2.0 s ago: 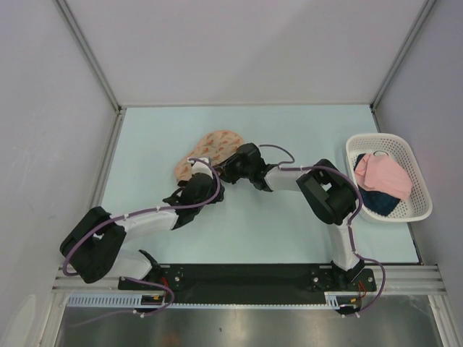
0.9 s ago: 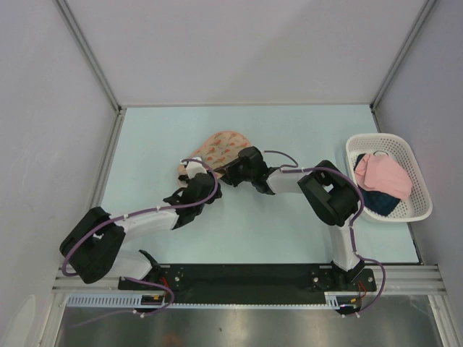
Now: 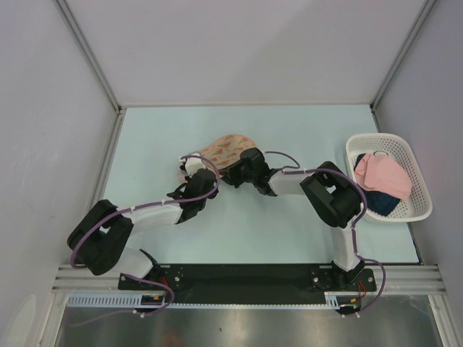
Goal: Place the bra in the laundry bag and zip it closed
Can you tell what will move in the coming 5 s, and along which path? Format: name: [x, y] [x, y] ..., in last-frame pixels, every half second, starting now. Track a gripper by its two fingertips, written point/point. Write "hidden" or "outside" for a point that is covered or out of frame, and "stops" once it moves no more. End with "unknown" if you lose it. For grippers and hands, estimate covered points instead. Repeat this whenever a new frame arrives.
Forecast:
peach patterned laundry bag: [219, 158] [226, 161] [229, 158] [234, 157] [236, 155] [237, 153] [238, 153] [235, 154] [228, 157] [226, 161] [225, 163]
robot's left gripper: [209, 181]/[209, 181] [199, 189]/[199, 189] [209, 201]/[209, 201] [219, 200]/[229, 199] [217, 193]/[228, 192] [221, 187]/[229, 186] [226, 183]/[228, 183] [218, 182]/[218, 182] [220, 196]/[220, 196] [226, 203]/[226, 203] [231, 202]/[231, 202]
robot's right gripper: [217, 173]/[218, 175] [224, 173]/[225, 175] [232, 164]/[244, 174] [231, 175]/[243, 188] [229, 178]/[233, 184] [229, 176]/[231, 180] [229, 176]/[230, 179] [230, 176]/[231, 178] [233, 177]/[234, 177] [239, 179]/[252, 191] [231, 185]/[233, 188]

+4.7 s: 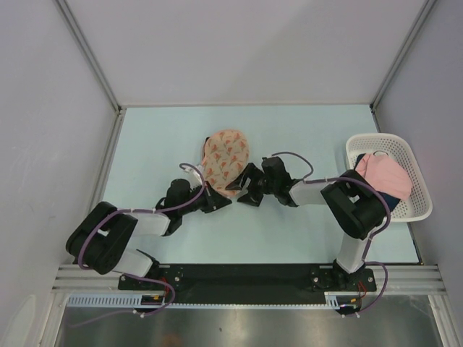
peach patterned laundry bag: [225, 163] [225, 164] [229, 161] [236, 155] [237, 155] [235, 154] [234, 154] [234, 153] [234, 153] [234, 153] [238, 152]
robot's left gripper: [231, 201]/[231, 201] [229, 203]/[229, 203] [226, 202]/[226, 202] [231, 200]/[238, 201] [230, 191]/[238, 193] [249, 189]/[255, 191] [246, 185]/[250, 186] [238, 186]/[246, 187] [240, 181]/[245, 182] [239, 180]/[239, 180] [226, 184]/[226, 184]
robot's right gripper: [228, 187]/[239, 198] [236, 190]/[236, 190] [243, 183]/[244, 184] [247, 179]/[258, 187] [251, 173]/[260, 184] [253, 172]/[258, 177] [251, 171]/[253, 174] stops

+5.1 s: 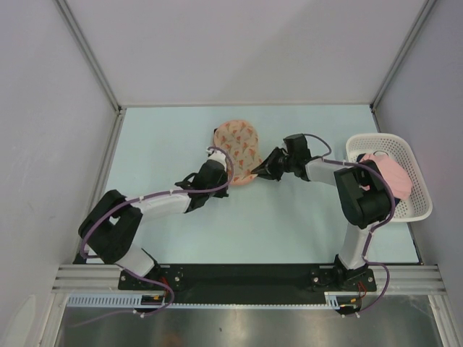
peach patterned laundry bag: [237, 152] [232, 155] [228, 156] [231, 155] [230, 152] [228, 150] [229, 152] [230, 154] [230, 156] stops
robot's left gripper: [226, 186]/[226, 186] [241, 192]/[241, 192] [243, 192]/[243, 192] [220, 186]/[220, 186] [233, 192]/[233, 192] [210, 184]/[223, 183] [215, 182]/[228, 183] [225, 181]/[234, 183] [230, 180]/[239, 182] [233, 179]/[233, 179] [214, 181]/[214, 181]
robot's right gripper: [253, 172]/[254, 173] [251, 176]/[264, 189] [245, 180]/[246, 183] [256, 178]/[256, 178] [252, 165]/[264, 178] [238, 175]/[250, 189] [243, 169]/[245, 172] [249, 172]/[249, 174] [248, 174]/[248, 175] [248, 174]/[248, 175] [253, 176]/[254, 177]

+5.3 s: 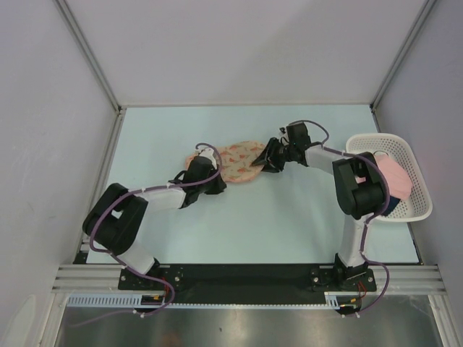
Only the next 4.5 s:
peach patterned laundry bag: [228, 162] [237, 166] [238, 170] [242, 166] [241, 167] [247, 166] [251, 164] [252, 166] stops
robot's left gripper: [226, 186]/[226, 186] [241, 182]/[241, 182] [243, 188]/[243, 188] [221, 194]/[221, 194] [221, 197]/[221, 197] [240, 197]/[240, 197] [241, 198]/[241, 198] [222, 193]/[222, 193] [204, 186]/[221, 185] [210, 209]/[221, 217]
robot's right gripper: [253, 164]/[258, 169] [252, 177]/[264, 189] [244, 175]/[246, 179] [255, 173]/[255, 173] [249, 166]/[259, 178] [237, 181]/[246, 194] [253, 184]/[253, 184] [260, 186]/[260, 186] [258, 182]/[273, 191] [270, 208]/[290, 208]

